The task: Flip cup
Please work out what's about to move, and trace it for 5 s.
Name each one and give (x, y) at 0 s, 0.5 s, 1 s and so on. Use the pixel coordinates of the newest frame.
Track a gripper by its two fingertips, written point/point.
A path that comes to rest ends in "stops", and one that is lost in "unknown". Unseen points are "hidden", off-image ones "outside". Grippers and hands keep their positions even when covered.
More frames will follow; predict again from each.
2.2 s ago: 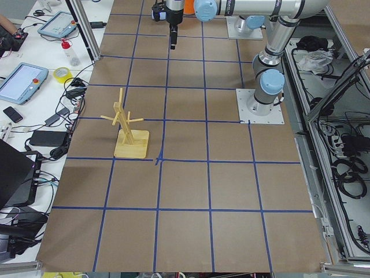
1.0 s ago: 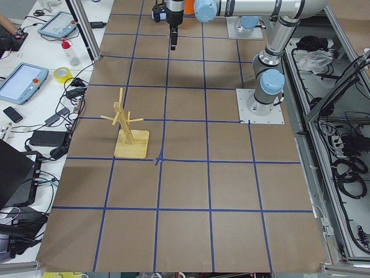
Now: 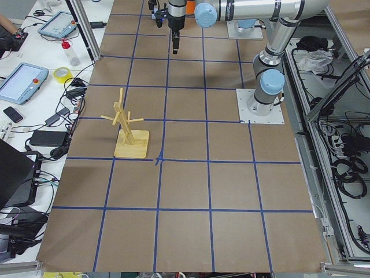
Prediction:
light blue cup: (159, 14) (159, 14) (159, 14) (158, 19) (156, 24) (157, 33) (159, 46) (162, 58) (163, 63) stops
left gripper: (152, 12)/(166, 11) (153, 14)/(165, 12) (154, 15)/(164, 14) (153, 18)/(162, 19) (151, 21)/(160, 24) (152, 31)/(162, 34) (154, 44)/(166, 45) (156, 56)/(169, 56) (157, 60)/(171, 61) (158, 51)/(173, 53) outside
right gripper: (175, 54)/(175, 51) (176, 49)/(177, 46) (177, 44)/(179, 41) (179, 45)/(180, 42) (180, 47)/(181, 44) (180, 50)/(181, 46) (180, 53)/(181, 49) (179, 55)/(180, 51) (179, 56)/(180, 52) (180, 57)/(181, 53) (172, 61)/(174, 57)

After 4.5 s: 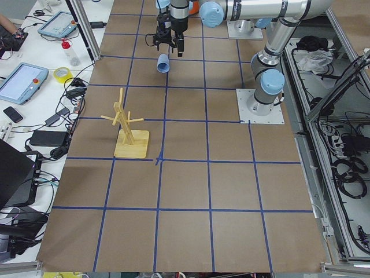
light blue cup: (163, 63) (162, 63) (162, 64) (162, 64) (162, 64) (162, 64) (160, 63) (154, 64) (145, 71) (138, 78) (140, 87)
right gripper: (180, 57)/(181, 53) (172, 61)/(173, 58) (164, 66)/(166, 62) (161, 67)/(162, 64) (158, 69)/(160, 66) (158, 69)/(160, 66) (157, 67)/(159, 64) (152, 66)/(154, 64) (143, 69)/(145, 66) (137, 73)/(138, 70) (139, 83)/(140, 79)

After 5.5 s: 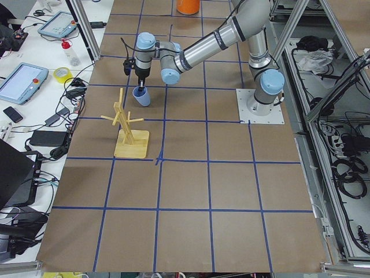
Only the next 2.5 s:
right gripper: (140, 92)/(141, 89) (145, 84)/(146, 80) (150, 76)/(150, 72) (156, 68)/(156, 64) (165, 61)/(166, 57) (175, 55)/(175, 51)

